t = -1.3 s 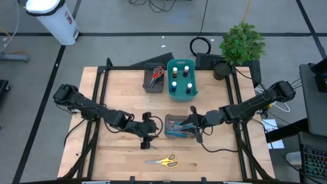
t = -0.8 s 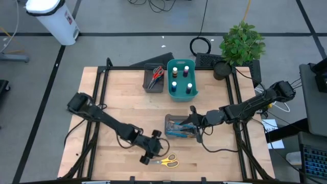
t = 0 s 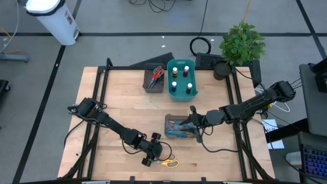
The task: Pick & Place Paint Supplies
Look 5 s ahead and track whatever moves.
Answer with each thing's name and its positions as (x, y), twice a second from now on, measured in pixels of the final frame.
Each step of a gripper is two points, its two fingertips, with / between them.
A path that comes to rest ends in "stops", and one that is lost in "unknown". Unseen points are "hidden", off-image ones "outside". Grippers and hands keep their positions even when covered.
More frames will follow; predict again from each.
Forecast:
thin blue paintbrush: hidden hidden hidden hidden hidden hidden (143, 120) (147, 121) (151, 122) (158, 124) (171, 126)
robot's left gripper: (160, 148)/(158, 154) (158, 151)/(158, 151) (159, 148)/(159, 149) (152, 135)/(152, 135) (141, 122)/(141, 122) (140, 116)/(140, 116) (147, 117)/(147, 117) (156, 121)/(156, 121) (156, 121)/(156, 121) (156, 121)/(156, 121) (155, 116)/(155, 122)
robot's right gripper: (180, 130)/(179, 124) (180, 130)/(179, 124) (180, 129)/(179, 125) (180, 130)/(180, 125) (179, 128)/(179, 123) (164, 121)/(164, 113) (149, 123)/(149, 115) (148, 127)/(148, 119) (148, 125)/(148, 123) (149, 126)/(149, 126) (165, 126)/(165, 126)

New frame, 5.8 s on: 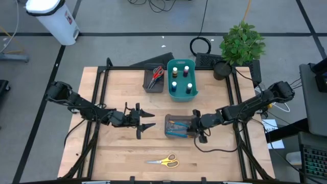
yellow-handled scissors: (165, 162) (165, 162) (165, 162) (165, 162) (165, 162) (165, 162) (164, 162) (163, 162) (150, 154) (134, 137) (135, 136)
robot's left gripper: (155, 116)/(156, 124) (155, 116)/(156, 124) (155, 116)/(156, 124) (155, 125)/(154, 133) (160, 143)/(157, 152) (155, 158)/(152, 166) (149, 155)/(148, 161) (146, 157)/(146, 158) (135, 152)/(135, 152) (123, 143)/(123, 143) (125, 142)/(126, 145)
robot's right gripper: (187, 130)/(187, 130) (187, 131)/(187, 130) (185, 133)/(184, 128) (180, 133)/(178, 126) (180, 135)/(178, 128) stops

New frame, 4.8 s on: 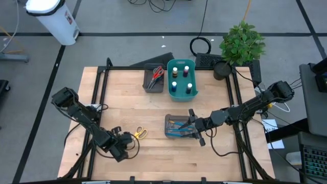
yellow-handled scissors: (135, 136) (135, 136) hidden hidden hidden hidden (146, 105) (151, 81) (153, 67) (156, 67) (159, 72)
robot's left gripper: (126, 142)/(126, 144) (128, 141)/(130, 144) (146, 139)/(148, 142) (144, 134)/(147, 139) (143, 134)/(147, 139) (146, 134)/(146, 135) (152, 109)/(152, 110) (155, 83)/(155, 84) (158, 68)/(159, 69) (159, 67)/(159, 67) (161, 78)/(161, 79)

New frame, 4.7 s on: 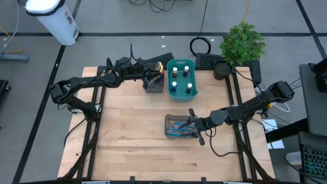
yellow-handled scissors: (158, 70) (159, 74) (160, 79) (162, 85) (160, 80) (153, 65) (158, 58) (158, 62) (158, 67) (156, 69) (155, 71)
robot's left gripper: (161, 71)/(161, 72) (159, 83)/(159, 84) (161, 82)/(161, 82) (161, 89)/(161, 89) (168, 85)/(168, 87) (159, 65)/(159, 66) (163, 58)/(163, 58) (163, 62)/(163, 62) (162, 67)/(162, 67) (161, 69)/(161, 70) (160, 71)/(160, 71)
robot's right gripper: (180, 135)/(178, 129) (178, 129)/(177, 123) (178, 128)/(177, 122) (178, 128)/(177, 122) (178, 128)/(177, 122) (177, 124)/(176, 117) stops

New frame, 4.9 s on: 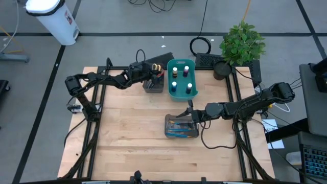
robot's left gripper: (160, 71)/(160, 72) (159, 71)/(159, 71) (158, 72)/(159, 73) (157, 72)/(160, 74) (149, 71)/(151, 75) (132, 88)/(134, 93) (132, 97)/(133, 103) stops
robot's right gripper: (177, 123)/(176, 117) (177, 123)/(176, 117) (177, 123)/(176, 117) (177, 123)/(176, 117) (183, 122)/(182, 116) (202, 116)/(201, 110) (206, 103)/(207, 97) (209, 105)/(209, 99) (205, 108)/(206, 103) stops

